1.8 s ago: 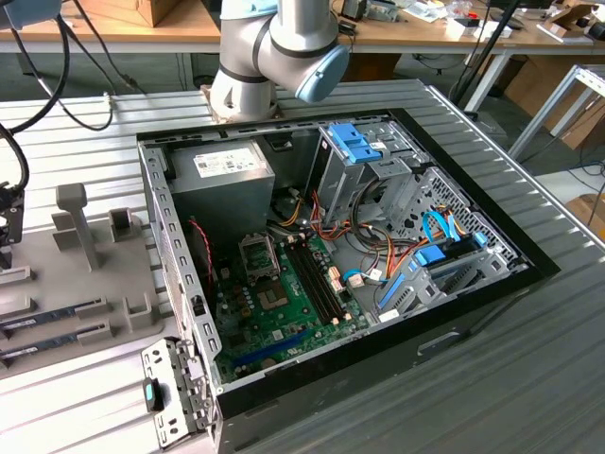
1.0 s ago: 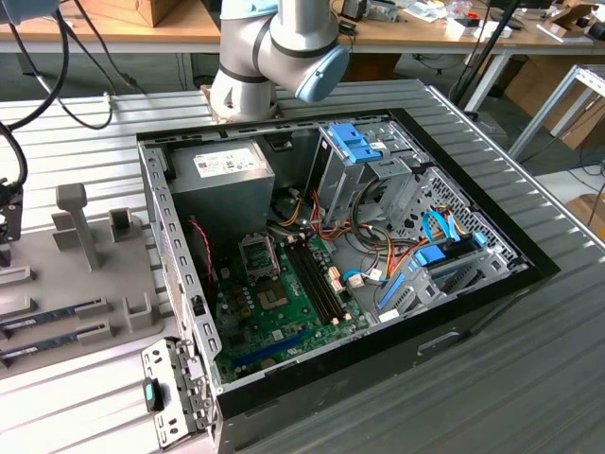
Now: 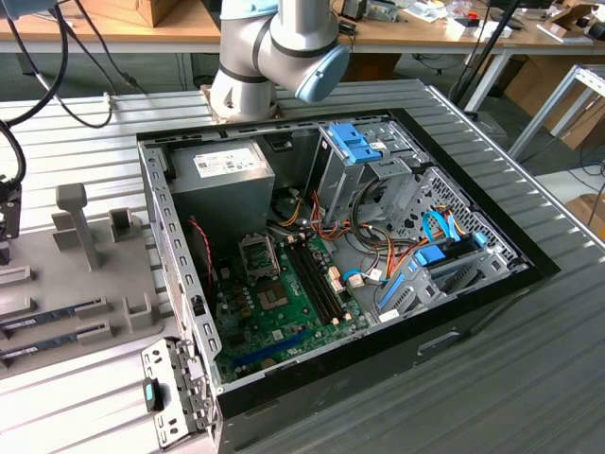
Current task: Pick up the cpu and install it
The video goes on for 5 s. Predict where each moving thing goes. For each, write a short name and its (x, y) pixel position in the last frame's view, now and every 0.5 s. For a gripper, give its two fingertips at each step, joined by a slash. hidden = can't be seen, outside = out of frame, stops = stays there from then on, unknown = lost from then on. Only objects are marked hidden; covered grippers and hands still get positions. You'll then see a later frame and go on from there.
gripper: (3, 261)/outside (3, 260)/outside (2, 259)/outside (1, 257)/outside (0, 256)/outside outside outside outside stops

